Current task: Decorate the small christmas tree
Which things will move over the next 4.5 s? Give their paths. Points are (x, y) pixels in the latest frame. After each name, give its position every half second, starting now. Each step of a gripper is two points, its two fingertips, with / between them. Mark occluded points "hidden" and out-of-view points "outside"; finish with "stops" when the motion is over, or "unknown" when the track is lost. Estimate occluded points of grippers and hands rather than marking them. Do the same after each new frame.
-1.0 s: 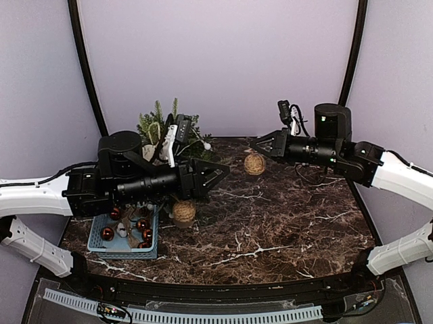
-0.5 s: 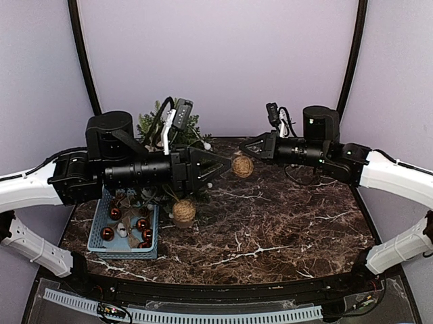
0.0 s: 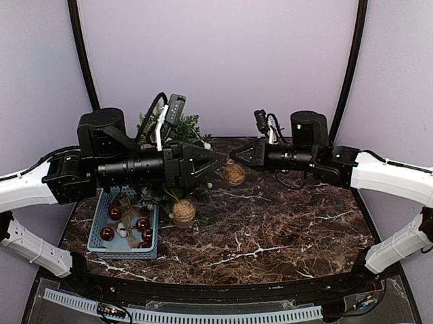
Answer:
left gripper: (226, 161)/(226, 158) (224, 159)/(224, 156) (224, 159)/(224, 156) (223, 158)/(223, 155) (223, 158)/(223, 155) (213, 134)/(213, 132) (182, 79)/(180, 75) (121, 123)/(115, 120) (99, 167)/(93, 167) (106, 179)/(99, 181)
right gripper: (230, 156)/(230, 154) (228, 153)/(228, 151) (227, 157)/(227, 155) (228, 152)/(228, 150) (233, 147)/(233, 145) (248, 139)/(248, 137) (271, 134)/(273, 131) (307, 143)/(311, 140) (331, 169)/(334, 165) (334, 176)/(336, 172)

